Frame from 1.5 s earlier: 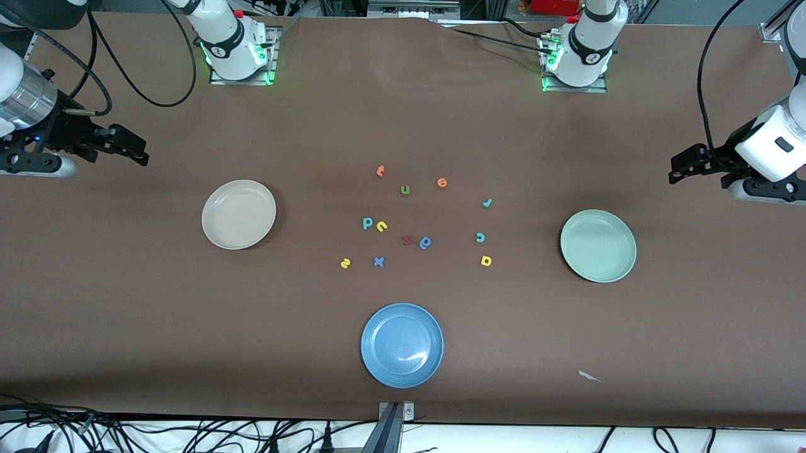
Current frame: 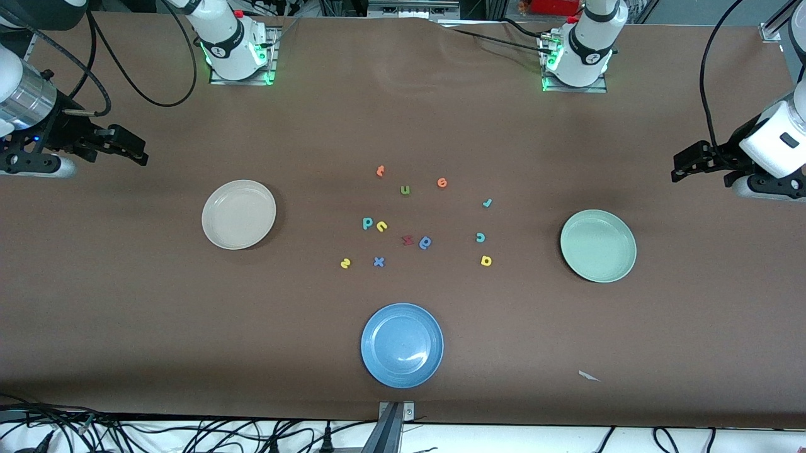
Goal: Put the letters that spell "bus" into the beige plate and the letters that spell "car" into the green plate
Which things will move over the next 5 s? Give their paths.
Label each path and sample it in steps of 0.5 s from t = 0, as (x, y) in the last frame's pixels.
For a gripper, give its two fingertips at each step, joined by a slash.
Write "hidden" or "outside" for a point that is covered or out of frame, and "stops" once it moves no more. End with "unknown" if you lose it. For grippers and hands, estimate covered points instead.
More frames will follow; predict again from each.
robot's left gripper: (673, 178)/(721, 182) (674, 178)/(722, 182) (674, 178)/(722, 182) (674, 178)/(722, 182) (674, 178)/(722, 182) (674, 178)/(722, 182) (673, 177)/(721, 181) (670, 176)/(718, 180) (589, 205)/(631, 210) (511, 208)/(546, 212) (479, 205)/(511, 209)
robot's right gripper: (98, 159)/(144, 162) (98, 159)/(144, 162) (99, 158)/(144, 161) (99, 158)/(144, 161) (99, 158)/(144, 161) (99, 158)/(144, 161) (99, 158)/(144, 161) (100, 158)/(146, 161) (153, 174)/(196, 178) (262, 211)/(297, 225) (314, 244)/(341, 263)

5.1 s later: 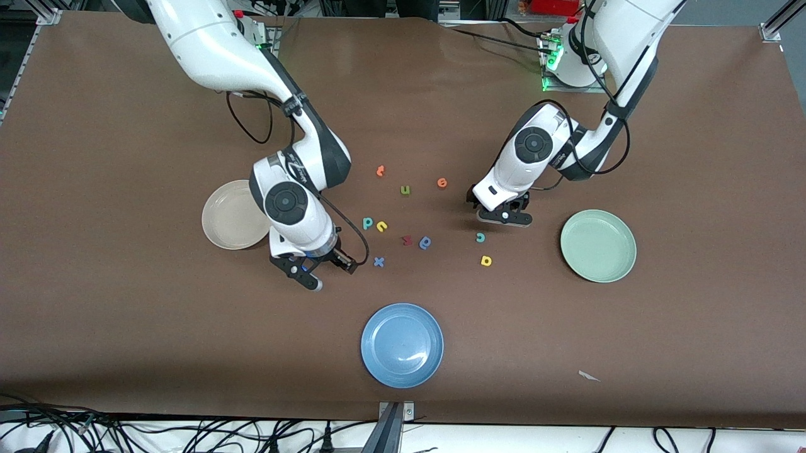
robot's left gripper: (475, 205)/(506, 209) (471, 201)/(496, 205) (474, 200)/(491, 203) (481, 201)/(488, 202) (483, 202)/(488, 202) (493, 207)/(497, 208) (557, 228)/(562, 229) (601, 240)/(611, 243) (543, 246)/(577, 249) (483, 247)/(517, 249) (464, 239)/(492, 240)
robot's right gripper: (324, 253)/(347, 268) (335, 262)/(349, 272) (338, 261)/(353, 271) (342, 265)/(348, 269) (308, 265)/(315, 269) (239, 227)/(247, 229) (241, 207)/(252, 210) (243, 210)/(275, 219) (309, 212)/(340, 225) (365, 209)/(389, 230) (375, 214)/(388, 240)

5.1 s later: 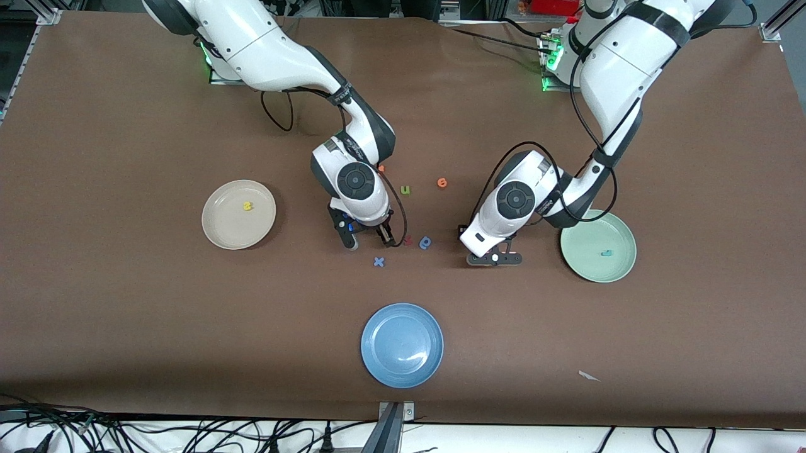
yellow letter u: hidden hidden (368, 238) hidden hidden hidden hidden (261, 213) stops
robot's left gripper: (466, 238)/(492, 238) (473, 237)/(487, 237) (478, 239)/(487, 239) (549, 245)/(558, 246) (586, 248)/(601, 254) (539, 252)/(574, 257) (486, 266)/(519, 265) (473, 267)/(505, 264) (472, 266)/(496, 264) (475, 265)/(493, 264) (479, 265)/(491, 264)
robot's right gripper: (376, 215)/(387, 239) (381, 222)/(386, 234) (376, 229)/(379, 237) (308, 231)/(314, 238) (252, 213)/(259, 218) (249, 203)/(266, 215) (294, 197)/(321, 219) (350, 214)/(368, 227) (361, 216)/(376, 227) stops

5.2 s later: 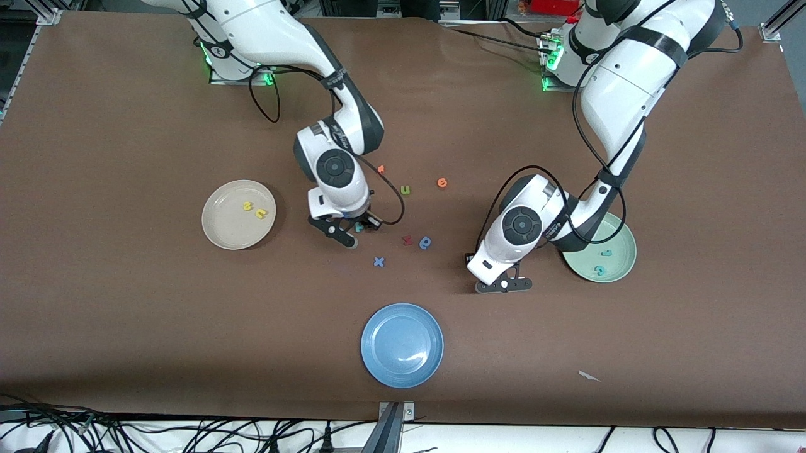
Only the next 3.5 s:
teal letter b: (359, 226) (281, 230) (234, 221) stops
robot's left gripper: (480, 265)/(491, 264) (481, 264)/(491, 263) (525, 264)/(536, 265) (595, 261)/(607, 265) (597, 262)/(633, 274) (599, 253)/(638, 261) (657, 223)/(701, 227) (692, 172)/(745, 178)
robot's right gripper: (354, 220)/(363, 225) (264, 224)/(275, 227) (226, 213)/(238, 214) (218, 215)/(249, 217) (173, 217)/(211, 215) (126, 188)/(169, 181) (130, 183)/(175, 178) (99, 160)/(145, 159)

